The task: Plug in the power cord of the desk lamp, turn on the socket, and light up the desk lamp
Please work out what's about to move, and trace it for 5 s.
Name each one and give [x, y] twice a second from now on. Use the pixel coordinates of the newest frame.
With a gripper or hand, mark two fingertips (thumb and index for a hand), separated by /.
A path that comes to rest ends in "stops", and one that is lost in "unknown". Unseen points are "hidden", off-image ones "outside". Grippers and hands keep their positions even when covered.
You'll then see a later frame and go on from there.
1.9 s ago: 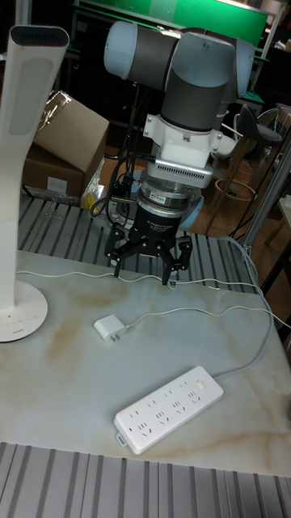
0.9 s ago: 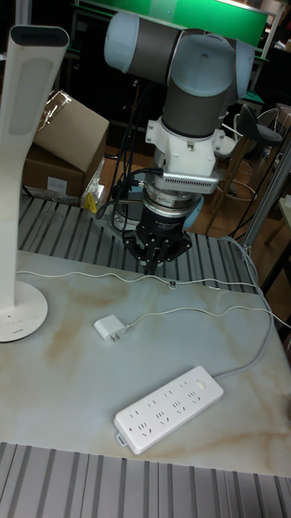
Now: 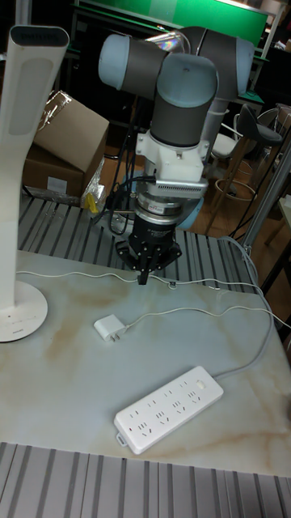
white power adapter plug: [110, 327] [110, 327] [110, 327] [110, 327] [138, 326] [167, 325] [172, 325] [155, 326] [142, 329] [127, 335] [112, 341]
black two-finger gripper: [140, 284]/[144, 284] [134, 291]/[138, 291] [131, 295]/[135, 295] [130, 296]/[135, 296] [134, 300]/[138, 301] [137, 304]/[141, 305] [148, 312]/[152, 312] [170, 327]/[174, 327] [179, 336]/[183, 337] [159, 338]/[163, 338] [139, 339]/[144, 339]
human hand: outside outside outside [168, 315]/[165, 310] [197, 319]/[194, 315] [226, 323]/[224, 319] [231, 325]/[228, 320] [212, 324]/[209, 319] [199, 322]/[195, 318] [184, 319]/[181, 314] [170, 316]/[166, 311]

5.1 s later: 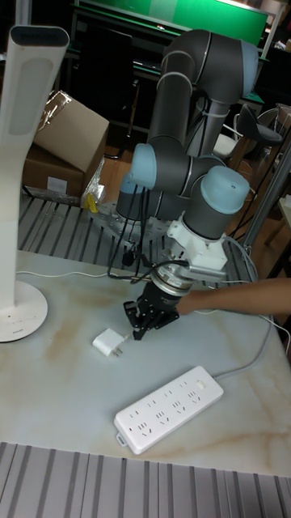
white power adapter plug: [109, 342] [145, 348] [152, 347] [159, 347] [165, 346] [174, 358] [175, 358] [172, 350] [169, 343] [163, 337] [163, 334]
white power strip: [168, 409] [168, 409] [169, 409] [169, 409] [169, 409] [172, 407] stops
black two-finger gripper: [135, 339]/[140, 340] [123, 337]/[127, 337] [129, 335]/[136, 335] [135, 334]/[145, 332] [140, 333]/[155, 329] [142, 334]/[156, 326] [143, 333]/[157, 325] [143, 330]/[157, 323] [144, 328]/[158, 322] [139, 326]/[155, 322] [142, 329]/[156, 323]
human hand: [167, 315]/[163, 310] [195, 338]/[193, 330] [193, 339]/[190, 333] [191, 341]/[188, 336] [190, 342]/[185, 339] [195, 350]/[194, 345] [195, 352]/[196, 348] [193, 349]/[194, 349] [191, 346]/[192, 350] [184, 343]/[185, 349] [183, 338]/[184, 346]

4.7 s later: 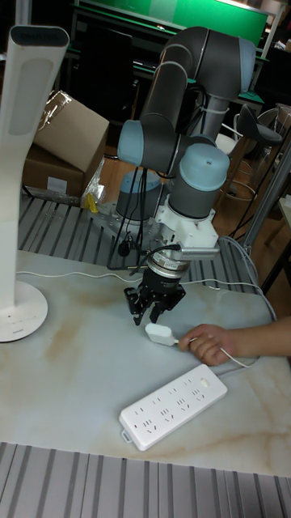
white power adapter plug: [160, 334] [165, 333] [168, 332] [165, 330] [161, 329] [161, 329] [162, 331] [163, 332] [158, 329] [153, 325] [150, 327]
black two-finger gripper: [137, 325]/[153, 322] [145, 331]/[158, 324] [153, 337]/[163, 326] [157, 340]/[165, 324] [154, 338]/[161, 326] [154, 337]/[160, 327] [156, 337]/[162, 327] [157, 336]/[163, 328] [153, 333]/[160, 325] [148, 329]/[156, 322] [145, 331]/[153, 324]
human hand: [181, 342]/[182, 349] [184, 336]/[186, 344] [187, 331]/[188, 340] [184, 332]/[186, 341] [191, 332]/[192, 341] [192, 335]/[193, 341] [190, 340]/[190, 341] [188, 345]/[187, 341] [214, 333]/[212, 330] [240, 322]/[236, 319] [254, 336]/[248, 332]

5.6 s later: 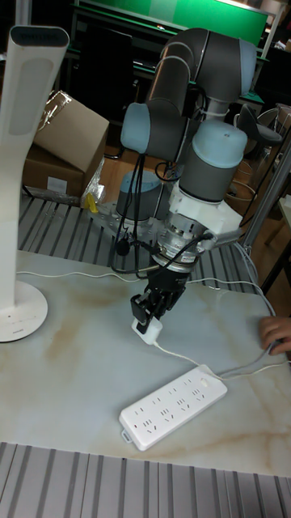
white power adapter plug: [147, 330] [151, 332] [155, 335] [159, 339] [159, 350] [159, 359] [146, 357] [133, 356] [122, 352] [122, 357] [122, 361]
white power strip: [173, 407] [172, 407] [171, 408] [166, 405] [145, 391] [129, 379] stops
black two-finger gripper: [140, 333]/[149, 325] [144, 335]/[153, 328] [149, 338]/[157, 331] [152, 343]/[161, 335] [153, 354]/[160, 346] [153, 364]/[160, 354] [145, 365]/[147, 354] [137, 365]/[135, 354] [126, 362]/[124, 350] [126, 367]/[124, 354] [126, 371]/[123, 358]
human hand: [271, 354]/[263, 348] [256, 368]/[242, 353] [238, 385]/[214, 360] [220, 398]/[191, 363] [200, 397]/[182, 355] [184, 396]/[174, 348] [216, 374]/[208, 350] [241, 356]/[235, 352] stops

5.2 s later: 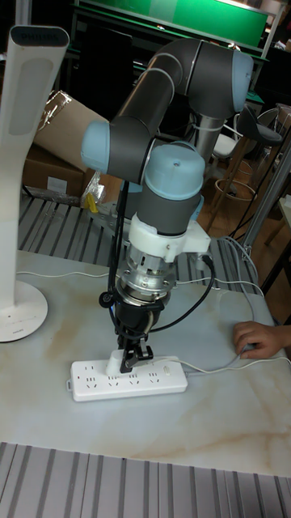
white power adapter plug: [122, 363] [123, 364] [122, 364] [120, 363] [120, 364] [120, 365] [120, 367] [121, 369] [118, 370] [116, 369] [114, 366]
black two-finger gripper: [126, 372]/[123, 360] [126, 373]/[123, 361] [125, 373]/[122, 361] [123, 372]/[120, 360] [123, 373]/[120, 360] [123, 374]/[120, 362] [123, 376]/[120, 364] [124, 378]/[121, 366] [121, 379]/[118, 367] [118, 369]/[118, 356] [116, 351]/[119, 339]
human hand: [241, 357]/[237, 353] [241, 357]/[237, 353] [241, 357]/[237, 353] [241, 357]/[237, 353] [241, 357]/[237, 353] [241, 357]/[238, 353] [241, 357]/[238, 354] [241, 357]/[238, 354] [261, 364]/[252, 358] [255, 351]/[245, 344] [232, 324]/[224, 320]

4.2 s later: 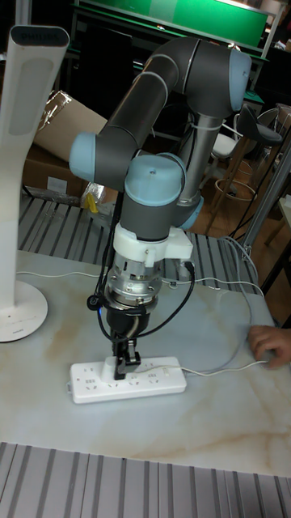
white power adapter plug: [117, 370] [115, 368] [113, 365] stops
white power strip: [128, 380] [126, 378] [124, 376] stops
black two-finger gripper: [120, 379]/[117, 367] [117, 361]/[118, 349] [115, 344]/[119, 332] [121, 337]/[127, 326] [138, 346]/[143, 339] [155, 355]/[160, 352] [165, 362]/[169, 361] [164, 366]/[168, 366] [162, 371]/[166, 370] stops
human hand: [268, 366]/[257, 359] [245, 340]/[237, 335] [222, 314]/[216, 310] [209, 299]/[205, 296] [210, 302]/[206, 297] [210, 304]/[207, 298] stops

